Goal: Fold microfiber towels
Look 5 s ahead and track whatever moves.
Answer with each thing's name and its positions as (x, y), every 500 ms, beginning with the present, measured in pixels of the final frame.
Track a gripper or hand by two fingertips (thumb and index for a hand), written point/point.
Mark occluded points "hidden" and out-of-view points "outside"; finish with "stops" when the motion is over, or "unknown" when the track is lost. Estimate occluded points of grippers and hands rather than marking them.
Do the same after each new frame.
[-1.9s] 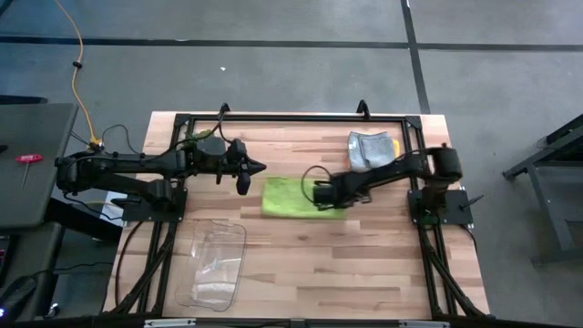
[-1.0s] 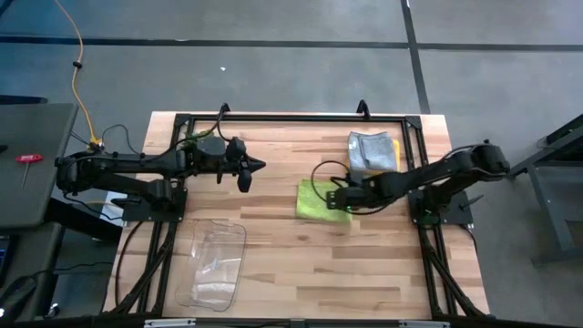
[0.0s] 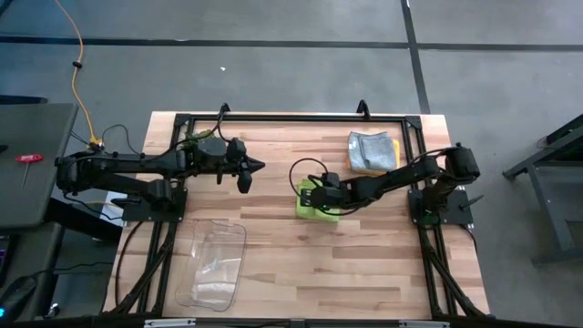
green microfiber towel: (318, 200) (318, 200) (319, 200) (320, 200) (322, 200) (328, 190) (338, 167) (349, 144) (376, 150) (378, 150) (382, 153)
robot's right gripper: (311, 200)/(311, 200) (309, 197)/(317, 198) (333, 194)/(346, 194) (328, 206)/(341, 206) (329, 207)/(338, 207) (344, 203)/(344, 203) (352, 171)/(352, 171) (353, 141)/(353, 141) (388, 151)/(388, 151) (389, 153)/(392, 152) (386, 138)/(398, 138)

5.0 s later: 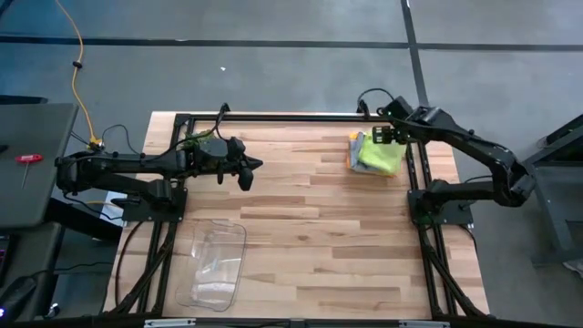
green microfiber towel: (382, 153) (383, 156) (380, 155) (365, 161) (339, 185) (317, 206) stops
grey microfiber towel: (372, 152) (372, 152) (370, 153) (357, 162) (330, 187) (306, 209) stops
yellow microfiber towel: (374, 153) (374, 153) (372, 153) (358, 161) (330, 183) (306, 203) stops
orange microfiber towel: (373, 156) (373, 156) (371, 155) (358, 162) (330, 185) (306, 205) stops
clear plastic container: (211, 265) (211, 265) (211, 265) (211, 265) (211, 265) (211, 265) (211, 265) (212, 263) (214, 255) (216, 249) (216, 249)
robot's left gripper: (263, 163)/(263, 163) (262, 162)/(262, 162) (266, 156)/(266, 156) (269, 137)/(269, 137) (266, 134)/(266, 134) (256, 164)/(256, 164) (216, 237)/(216, 237) (231, 237)/(231, 237) (228, 217)/(228, 217) (226, 203)/(226, 203) (259, 197)/(259, 197)
robot's right gripper: (386, 139)/(398, 138) (385, 144)/(392, 144) (375, 155)/(375, 155) (352, 164)/(352, 164) (312, 210)/(312, 210) (310, 190)/(310, 190) (316, 175)/(316, 175) (321, 173)/(321, 173) (321, 173)/(321, 173) (352, 180)/(356, 179) (339, 201)/(350, 202)

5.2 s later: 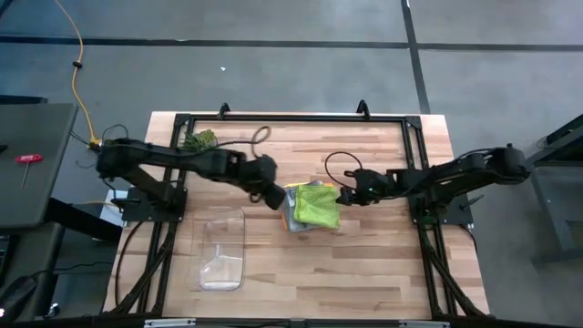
green microfiber towel: (317, 206) (315, 206) (312, 208) (307, 210) (306, 205) (298, 198) (280, 206) (257, 219) (250, 221) stops
grey microfiber towel: (306, 209) (308, 209) (308, 209) (305, 209) (304, 206) (298, 194) (281, 197) (259, 208) (252, 210) stops
yellow microfiber towel: (306, 203) (309, 204) (311, 204) (308, 204) (310, 200) (305, 192) (288, 195) (266, 204) (259, 206) stops
orange microfiber towel: (306, 205) (310, 205) (312, 205) (311, 205) (312, 201) (307, 194) (291, 196) (269, 204) stops
robot's left gripper: (274, 192)/(274, 192) (287, 206)/(287, 206) (284, 215)/(284, 215) (285, 216)/(285, 216) (280, 201)/(280, 201) (264, 167)/(264, 167) (235, 159)/(235, 159) (226, 158)/(226, 158) (218, 157)/(218, 157) stops
robot's right gripper: (336, 202)/(347, 202) (326, 206)/(336, 206) (317, 211)/(327, 212) (307, 212)/(316, 213) (314, 208)/(315, 208) (310, 194)/(311, 194) (288, 192)/(288, 192) (262, 215)/(263, 215) (260, 210)/(261, 209) stops

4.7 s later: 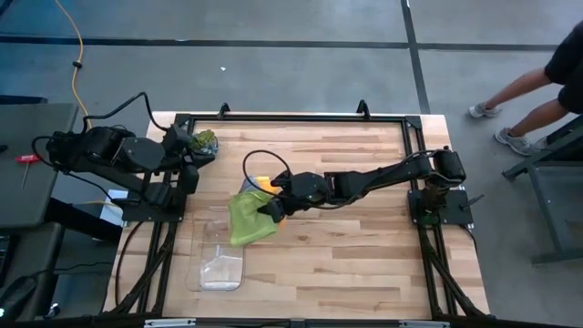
green microfiber towel: (252, 218) (252, 218) (252, 219) (259, 219) (269, 219) (271, 219) (272, 226) (279, 246) (286, 258) (287, 261) (283, 251)
grey microfiber towel: (254, 208) (254, 208) (254, 209) (260, 209) (270, 208) (272, 208) (273, 215) (275, 233) (277, 243) (277, 247) (274, 238)
yellow microfiber towel: (261, 203) (261, 203) (261, 204) (266, 204) (276, 203) (277, 203) (278, 208) (279, 225) (281, 234) (281, 237) (277, 230)
orange microfiber towel: (265, 204) (265, 204) (265, 205) (270, 204) (279, 203) (280, 203) (280, 208) (283, 223) (285, 232) (284, 234) (280, 227)
robot's left gripper: (215, 158)/(215, 158) (215, 158)/(215, 158) (214, 156)/(214, 156) (213, 169)/(213, 169) (220, 199)/(220, 199) (226, 207)/(226, 207) (226, 208)/(226, 208) (239, 200)/(240, 209) (267, 202)/(263, 216) (287, 213)/(280, 223) (285, 225)/(275, 238)
robot's right gripper: (260, 209)/(260, 209) (260, 209)/(260, 209) (260, 211)/(261, 211) (263, 202)/(264, 202) (278, 208)/(279, 207) (276, 209)/(277, 208) (278, 214)/(278, 214) (283, 235)/(283, 233) (290, 246)/(289, 245) (290, 246)/(290, 245) (286, 233)/(286, 232)

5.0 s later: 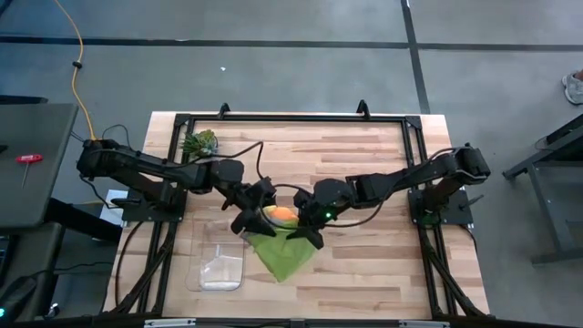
green microfiber towel: (283, 251) (280, 249) (279, 249) (272, 245) (250, 231) (228, 217) (221, 231) (225, 240) (229, 240) stops
grey microfiber towel: (274, 238) (271, 235) (269, 236) (260, 235) (236, 227) (213, 220) (206, 237) (212, 248) (217, 249) stops
yellow microfiber towel: (277, 230) (273, 227) (272, 226) (263, 222) (236, 214) (209, 205) (200, 224) (205, 237) (210, 239) stops
orange microfiber towel: (280, 227) (276, 224) (275, 223) (266, 219) (237, 211) (207, 204) (199, 223) (204, 236) (210, 238) stops
robot's left gripper: (285, 225)/(275, 238) (282, 233)/(271, 248) (277, 238)/(275, 240) (272, 234)/(271, 236) (249, 205)/(249, 207) (217, 206)/(218, 207) (209, 227)/(210, 228) (218, 237)/(220, 237) (225, 243)/(227, 244) (225, 230)/(226, 230) (225, 237)/(225, 238)
robot's right gripper: (286, 233)/(286, 232) (281, 229)/(281, 228) (282, 231)/(282, 228) (289, 221)/(290, 211) (311, 187)/(315, 175) (312, 183)/(318, 170) stops

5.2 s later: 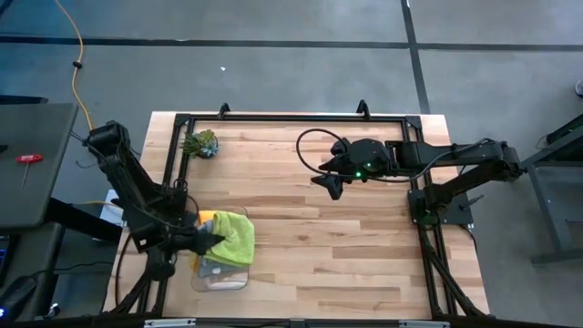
human hand: outside outside outside outside outside outside outside (563, 17)/(557, 22) (523, 40)/(515, 45) (508, 68)/(500, 73) (516, 82)/(509, 87)
robot's right gripper: (312, 179)/(319, 169) (312, 178)/(320, 169) (312, 178)/(320, 169) (312, 179)/(319, 170) (312, 179)/(319, 169) (286, 215)/(290, 203) (263, 237)/(265, 227) (251, 239)/(251, 238) (230, 236)/(230, 236) (231, 233)/(231, 233) (236, 234)/(236, 234)

